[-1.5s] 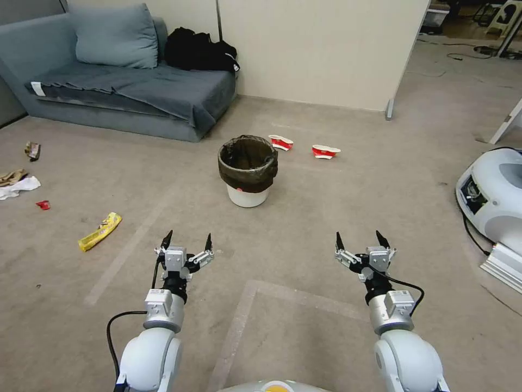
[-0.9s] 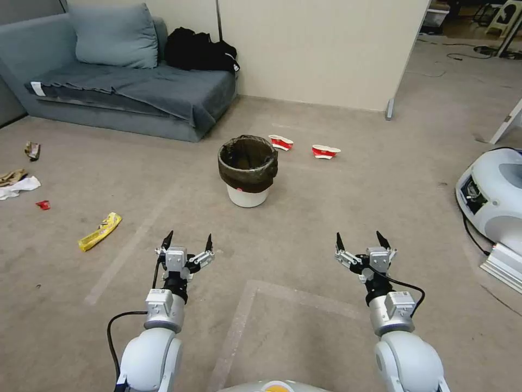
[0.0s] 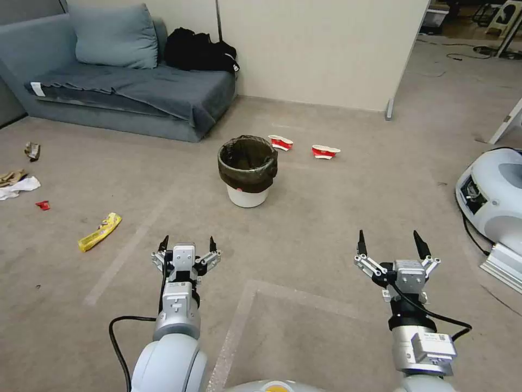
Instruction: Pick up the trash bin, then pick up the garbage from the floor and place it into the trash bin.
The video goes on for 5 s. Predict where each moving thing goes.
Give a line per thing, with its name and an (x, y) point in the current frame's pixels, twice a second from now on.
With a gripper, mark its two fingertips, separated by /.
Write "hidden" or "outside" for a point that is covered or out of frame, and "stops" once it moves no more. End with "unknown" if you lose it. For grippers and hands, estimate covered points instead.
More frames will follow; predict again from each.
white trash bin with black liner: (248, 170) (247, 172) (246, 175) (245, 195) (243, 220) (242, 234) stops
crushed red and white paper bowl: (325, 152) (325, 154) (325, 156) (330, 170) (336, 187) (339, 197) stops
crushed red and white paper bowl: (281, 143) (281, 144) (281, 146) (282, 158) (283, 174) (284, 183) stops
robot's left gripper: (168, 238)/(210, 237) (175, 233)/(217, 234) (177, 231)/(219, 233) (177, 231)/(220, 233) (177, 231)/(220, 233) (177, 231)/(219, 233) (181, 232)/(222, 231) (190, 210)/(226, 204) (184, 205)/(215, 197) (190, 226)/(219, 218) (199, 239)/(221, 233)
robot's right gripper: (414, 233)/(362, 232) (407, 232)/(357, 233) (406, 232)/(355, 234) (406, 232)/(355, 233) (406, 232)/(355, 233) (402, 229)/(351, 233) (403, 226)/(352, 231) (397, 220)/(346, 226) (392, 224)/(343, 230) stops

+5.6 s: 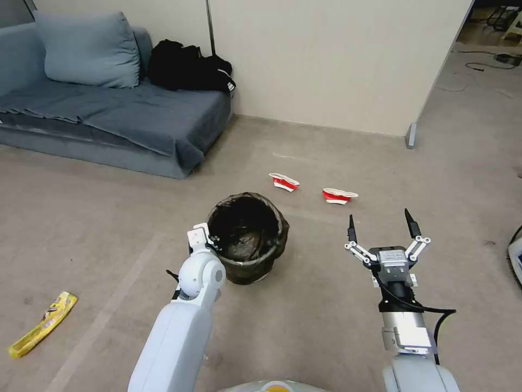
white trash bin with black liner: (246, 237) (243, 234) (239, 231) (231, 241) (226, 248) (229, 251) (232, 253) (234, 253) (233, 251) stops
crushed red and white paper bowl: (338, 196) (338, 196) (338, 196) (338, 196) (338, 196) (339, 202) (345, 225) (351, 248) (352, 255) stops
crushed red and white paper bowl: (284, 182) (284, 182) (284, 182) (284, 182) (284, 182) (283, 188) (283, 208) (285, 228) (285, 234) stops
robot's left gripper: (209, 240)/(211, 239) (209, 240)/(210, 239) (195, 223)/(196, 223) (182, 229)/(182, 229) (174, 238)/(174, 238) (179, 240)/(179, 240) (183, 242)/(184, 242) stops
robot's right gripper: (405, 211)/(352, 217) (408, 201)/(353, 210) (412, 206)/(357, 209) (405, 209)/(352, 211) (401, 213)/(350, 216) (401, 213)/(349, 216) (402, 213)/(350, 216) (398, 211)/(346, 216) (399, 207)/(348, 212) (385, 195)/(341, 207) (361, 214)/(333, 235)

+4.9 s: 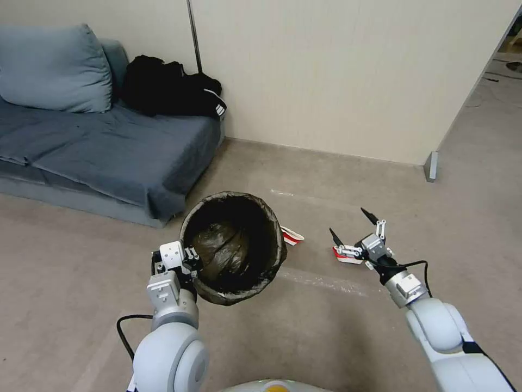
white trash bin with black liner: (233, 248) (232, 249) (232, 250) (230, 252) (228, 255) (228, 256) (229, 255) (230, 254) (233, 257) (242, 260) (251, 262)
crushed red and white paper bowl: (352, 255) (352, 255) (352, 255) (352, 255) (352, 255) (351, 254) (350, 255) (351, 254) (352, 216) (321, 190) (251, 241)
robot's left gripper: (183, 238)/(184, 238) (183, 239)/(184, 239) (183, 240)/(183, 240) (182, 242)/(182, 242) (179, 245)/(180, 245) (179, 246)/(179, 245) (180, 245)/(180, 244) (180, 244)/(181, 244) (185, 245)/(185, 245) (196, 248)/(197, 248) (205, 247)/(206, 247)
robot's right gripper: (362, 207)/(331, 225) (362, 237)/(345, 263) (361, 241)/(348, 267) (359, 244)/(343, 267) (359, 241)/(341, 259) (359, 247)/(344, 260) (353, 252)/(349, 256) (351, 254)/(351, 254) (358, 217)/(358, 217) (322, 188)/(322, 188) (247, 252)/(247, 253)

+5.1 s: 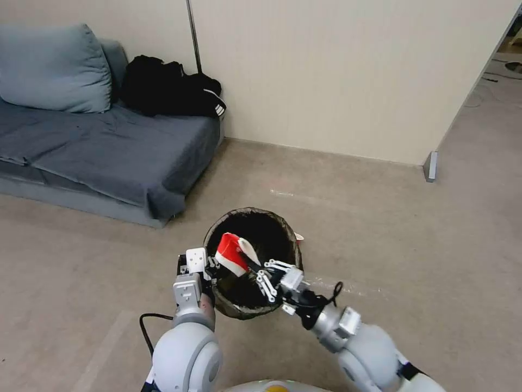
white trash bin with black liner: (253, 263) (255, 264) (254, 264) (249, 263) (237, 261) (232, 258) (231, 255) (229, 254) (231, 256) stops
crushed red and white paper bowl: (237, 254) (232, 248) (244, 261) (241, 268) (229, 265) (225, 262) (224, 260) (222, 260) (225, 262) stops
robot's left gripper: (207, 247)/(207, 247) (209, 248)/(209, 248) (207, 248)/(207, 248) (203, 247)/(203, 247) (193, 246)/(193, 246) (186, 243)/(187, 243) (186, 242)/(186, 242) (182, 241)/(182, 241) (186, 245)/(186, 245) stops
robot's right gripper: (241, 253)/(241, 253) (239, 244)/(236, 247) (254, 233)/(236, 250) (272, 219)/(239, 249) (349, 196)/(300, 209) (354, 224)/(307, 231) (350, 198)/(310, 208) (311, 217)/(290, 237) (293, 224)/(280, 248) (301, 226)/(287, 246) (309, 229)/(293, 247)

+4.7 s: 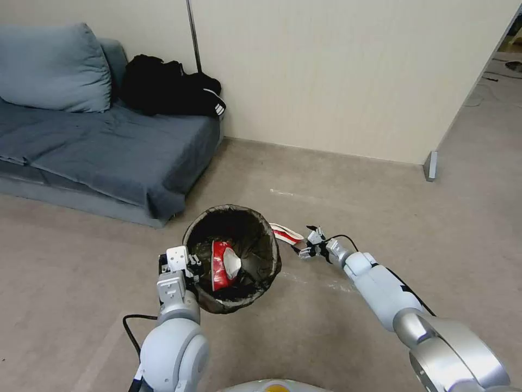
crushed red and white paper bowl: (285, 234) (285, 234) (285, 234) (285, 234) (285, 233) (284, 234) (289, 182) (262, 174) (247, 211) (236, 241) (222, 260)
robot's right gripper: (307, 227)/(292, 246) (306, 227)/(290, 244) (303, 225)/(288, 243) (298, 231)/(289, 242) (294, 235)/(293, 236) (293, 236)/(293, 236) (300, 188)/(299, 189) (275, 200)/(274, 200) (244, 250)/(244, 250) (250, 253)/(249, 255) (257, 248)/(240, 267)

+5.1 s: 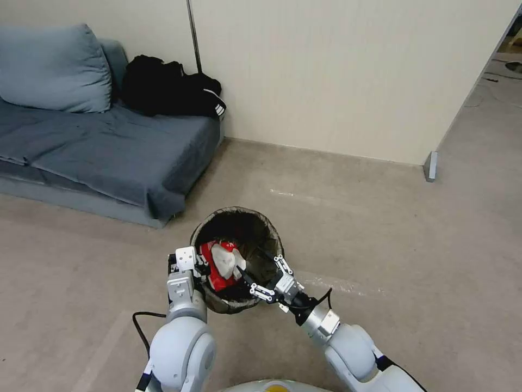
robot's right gripper: (258, 248)/(239, 270) (276, 204)/(237, 237) (367, 222)/(318, 230) (369, 231)/(322, 237) (370, 224)/(325, 228) (371, 220)/(326, 224) (370, 217)/(326, 221) (370, 215)/(325, 220) stops

